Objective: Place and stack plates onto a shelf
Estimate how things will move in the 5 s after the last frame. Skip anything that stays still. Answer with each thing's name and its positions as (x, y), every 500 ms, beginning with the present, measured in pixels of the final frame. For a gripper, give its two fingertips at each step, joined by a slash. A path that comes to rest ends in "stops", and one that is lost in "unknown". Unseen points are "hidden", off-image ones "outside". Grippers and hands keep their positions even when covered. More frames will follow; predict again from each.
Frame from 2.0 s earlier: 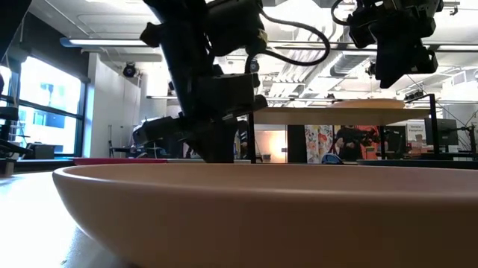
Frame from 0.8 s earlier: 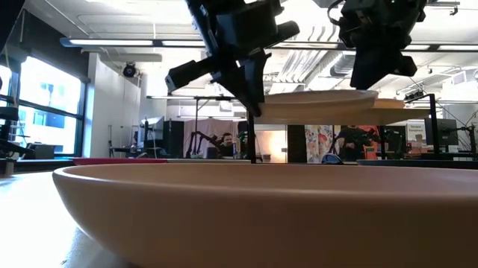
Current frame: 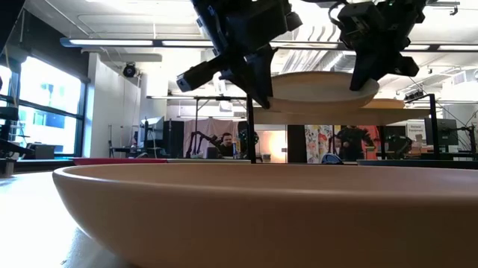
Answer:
beige plate: (319, 92) (316, 92) (311, 89) (317, 78) (325, 64) (353, 65) (359, 62) (347, 57) (332, 42) (347, 64) (358, 83)
robot's left gripper: (269, 105)/(268, 106) (269, 101)/(266, 104) (264, 97)/(260, 105) (242, 64)/(240, 70) (211, 31)/(212, 35) (189, 38)/(190, 41) (189, 39)/(189, 42) (180, 43)/(180, 46) stops
robot's right gripper: (354, 92)/(355, 92) (352, 92)/(352, 93) (350, 93)/(350, 93) (348, 87)/(348, 87) (360, 64)/(360, 64) (394, 57)/(394, 57) (392, 59)/(392, 59) (382, 56)/(382, 56) (363, 50)/(363, 50) (379, 73)/(379, 73) (389, 88)/(389, 88)

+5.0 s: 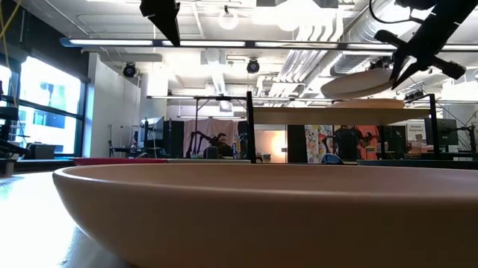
beige plate: (358, 83) (358, 98) (360, 97) (356, 96) (356, 95) (356, 98) (356, 100) stops
orange plate: (366, 106) (364, 106) (362, 106) (357, 105) stops
robot's left gripper: (179, 43)/(178, 46) (179, 43)/(178, 47) (179, 43)/(178, 47) (179, 45)/(178, 48) (179, 45)/(178, 48) (179, 45)/(178, 48) (179, 45)/(178, 47) (179, 45)/(179, 47) (179, 45)/(179, 47) (178, 50)/(177, 51) (154, 82)/(155, 81)
robot's right gripper: (389, 88)/(389, 88) (386, 92)/(389, 93) (384, 91)/(391, 95) (381, 91)/(388, 95) (381, 80)/(388, 84) (385, 86)/(393, 89) (382, 89)/(390, 93) (385, 91)/(394, 94) (385, 90)/(394, 93) (381, 68)/(388, 74) (393, 62)/(398, 70)

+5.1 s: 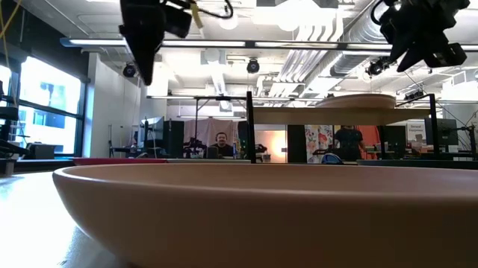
green plate: hidden hidden hidden hidden hidden hidden hidden (4, 147) (57, 125) (156, 84) (256, 43)
robot's left gripper: (149, 85)/(150, 84) (73, 114)/(64, 113) (12, 110)/outside outside outside outside outside outside (92, 118)/(92, 118) (183, 80)/(183, 80) (216, 64)/(216, 63)
robot's right gripper: (392, 63)/(398, 70) (392, 64)/(396, 71) (391, 67)/(395, 74) (390, 68)/(394, 75) (391, 69)/(394, 75) (391, 69)/(394, 75) (391, 69)/(394, 75) (391, 69)/(394, 75) (389, 68)/(394, 75) (356, 46)/(359, 54) (320, 22)/(322, 31)

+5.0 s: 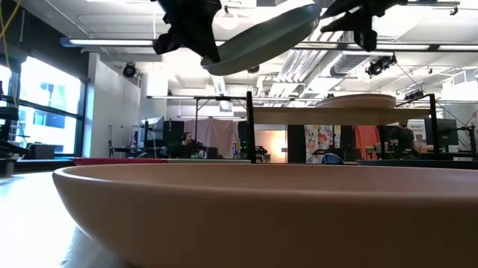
green plate: (262, 40) (249, 55) (237, 70) (225, 80) (235, 85) (254, 89) (267, 86) (269, 85) (270, 82) (285, 71) (304, 58)
robot's left gripper: (216, 63)/(216, 63) (215, 70)/(215, 70) (194, 80)/(194, 80) (182, 84)/(182, 84) (191, 85)/(191, 85) (211, 95)/(211, 95) (222, 89)/(223, 89) (222, 89)/(223, 89) (222, 88)/(229, 84) (220, 63)/(226, 57) (210, 39)/(215, 32)
robot's right gripper: (320, 21)/(321, 29) (314, 17)/(315, 26) (304, 48)/(307, 59) (299, 58)/(304, 72) (289, 58)/(295, 71) (296, 73)/(304, 83) (299, 78)/(302, 81) (302, 81)/(302, 81) (303, 81)/(303, 82) (312, 81)/(312, 81) (332, 63)/(333, 64)

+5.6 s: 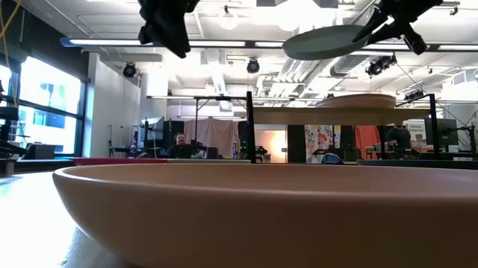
green plate: (326, 42) (341, 53) (356, 68) (365, 77) (359, 83) (353, 86) (353, 89) (353, 93) (353, 96) stops
robot's left gripper: (185, 58)/(188, 53) (158, 74)/(160, 73) (143, 77)/(143, 78) (141, 72)/(141, 72) stops
robot's right gripper: (354, 43)/(355, 45) (369, 54)/(370, 55) (382, 65)/(383, 66) (397, 76)/(398, 77) (388, 78)/(389, 79) (374, 86)/(376, 87) (376, 87)/(383, 91) (372, 84)/(382, 90) (378, 80)/(389, 86) (381, 83)/(393, 89) (383, 88)/(395, 93)

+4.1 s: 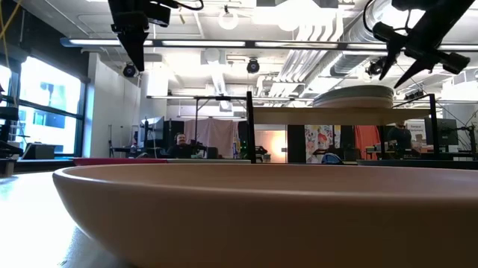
robot's left gripper: (142, 71)/(142, 71) (142, 71)/(143, 71) (142, 71)/(143, 71) (143, 71)/(143, 71) (145, 71)/(146, 71) (146, 71)/(147, 70) (147, 70)/(148, 70) (147, 70)/(148, 70) (147, 66)/(148, 64) (146, 62)/(147, 58) (143, 55)/(147, 51)
robot's right gripper: (380, 81)/(392, 87) (382, 85)/(394, 91) (383, 88)/(395, 93) (357, 76)/(368, 83) (321, 88)/(331, 96) (325, 95)/(336, 102) (334, 96)/(345, 102) (330, 82)/(340, 90) (339, 47)/(348, 61) (379, 16)/(381, 37) (445, 29)/(425, 53)

